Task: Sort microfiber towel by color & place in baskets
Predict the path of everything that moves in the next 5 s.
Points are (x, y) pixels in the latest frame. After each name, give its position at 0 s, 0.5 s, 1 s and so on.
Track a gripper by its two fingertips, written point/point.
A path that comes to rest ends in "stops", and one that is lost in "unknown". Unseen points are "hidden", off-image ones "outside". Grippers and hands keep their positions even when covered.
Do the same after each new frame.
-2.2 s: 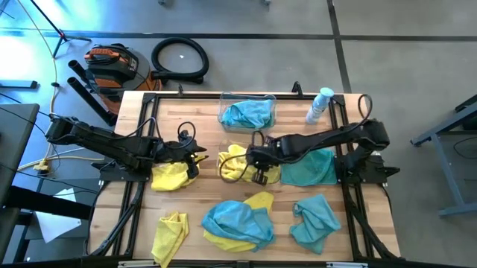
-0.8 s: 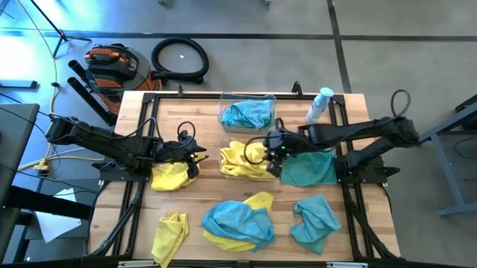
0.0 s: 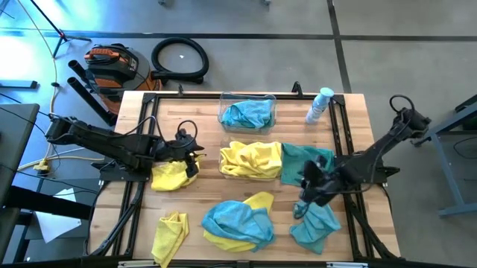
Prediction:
yellow microfiber towel: (174, 173) (174, 173) (181, 171) (187, 169) (203, 166) (221, 162) (233, 159) (236, 158) stops
robot's left gripper: (204, 149)/(206, 154) (182, 159)/(185, 162) (179, 168)/(182, 171) (187, 166)/(187, 166) (198, 145)/(198, 145) (220, 145)/(220, 145) (242, 153)/(242, 153) (238, 160)/(238, 160) (238, 156)/(239, 159) (233, 148)/(234, 153) (237, 160)/(238, 165)
robot's right gripper: (295, 180)/(297, 174) (301, 170)/(304, 165) stops

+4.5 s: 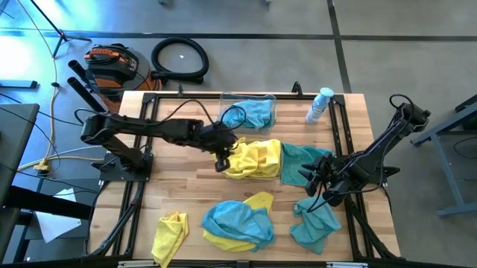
blue microfiber towel: (315, 223) (315, 223) (315, 223) (315, 223) (315, 223) (315, 223) (315, 223) (314, 223) (312, 223) (301, 207) (289, 190)
robot's left gripper: (233, 148)/(234, 153) (237, 160)/(238, 165) (237, 160)/(238, 164) (237, 159)/(238, 163) (239, 153)/(240, 159) (219, 158)/(220, 164) (208, 159)/(209, 164) (207, 159)/(208, 164) (207, 160)/(209, 165) (207, 162)/(208, 167) (203, 162)/(204, 167)
robot's right gripper: (298, 171)/(301, 167) (298, 171)/(301, 167) (298, 171)/(301, 167) (298, 171)/(301, 167) (298, 172)/(301, 167) (299, 177)/(302, 173) (306, 201)/(310, 197) (318, 221)/(323, 217) (307, 225)/(315, 220) (302, 209)/(303, 208) (296, 187)/(296, 187)

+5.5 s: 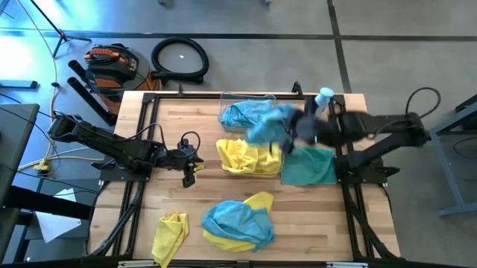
blue microfiber towel: (270, 126) (255, 106) (249, 112) stops
robot's left gripper: (204, 162)/(205, 167) (204, 162)/(204, 167) (204, 162)/(204, 167) (204, 161)/(205, 166) (203, 161)/(204, 166) (204, 161)/(205, 166) (204, 161)/(205, 166) (204, 160)/(205, 165) (203, 160)/(205, 165) (203, 154)/(205, 159) (193, 170)/(195, 173)
robot's right gripper: (279, 121)/(279, 120) (260, 94)/(260, 94) (245, 108)/(245, 108) (242, 123)/(244, 121) (242, 116)/(244, 113) (253, 112)/(256, 108) (249, 124)/(252, 120) (252, 112)/(255, 109) (272, 124)/(275, 120) (292, 151)/(296, 147) (290, 168)/(293, 163)

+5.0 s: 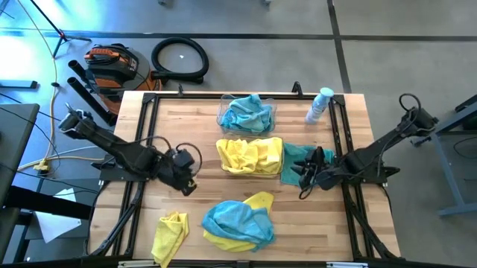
yellow microfiber towel: (169, 237) (169, 237) (170, 237) (173, 231) (188, 206) (217, 163) (235, 148) (238, 152) (237, 153) stops
robot's left gripper: (193, 170)/(195, 173) (169, 205)/(173, 207) (169, 228)/(173, 229) (175, 223)/(175, 223) (186, 201)/(186, 201) (214, 157)/(214, 157) (238, 141)/(238, 141) (237, 157)/(237, 157) (236, 156)/(237, 158) (235, 148)/(237, 153) (230, 146)/(231, 150)

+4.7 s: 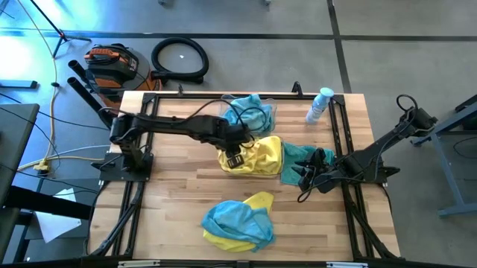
blue microfiber towel: (238, 223) (238, 223) (238, 223) (238, 223) (238, 223) (238, 223) (236, 219) (244, 176) (261, 113) (251, 107) (247, 114)
robot's left gripper: (235, 145)/(237, 150) (221, 155)/(222, 160) (201, 171)/(203, 176) (197, 170)/(198, 175) stops
robot's right gripper: (291, 168)/(294, 163) (291, 168)/(294, 164) (275, 181)/(277, 175) (248, 208)/(248, 201) (239, 224)/(238, 216) (240, 224)/(240, 217) (238, 207)/(238, 207) (249, 165)/(249, 165) (270, 92)/(270, 92) (254, 90)/(254, 90) (265, 112)/(265, 112)

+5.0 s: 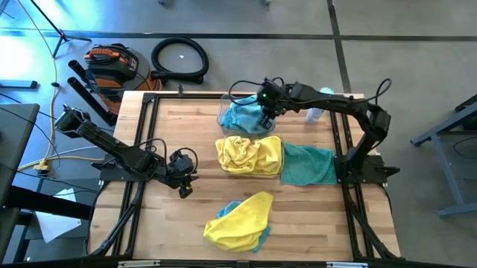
robot's left gripper: (197, 173)/(198, 177) (197, 172)/(199, 177) (197, 172)/(199, 177) (197, 172)/(199, 177) (197, 172)/(199, 177) (197, 172)/(198, 177) (197, 172)/(198, 177) (197, 171)/(199, 175) (204, 170)/(206, 174) (229, 186)/(230, 192) (234, 209)/(234, 214)
robot's right gripper: (265, 112)/(265, 112) (258, 116)/(258, 116) (258, 121)/(259, 119) (263, 115)/(266, 111) (242, 112)/(244, 108) (241, 126)/(243, 123) (243, 116)/(245, 112) (268, 130)/(270, 126) (297, 153)/(300, 150) (301, 161)/(304, 158) (299, 163)/(303, 160)

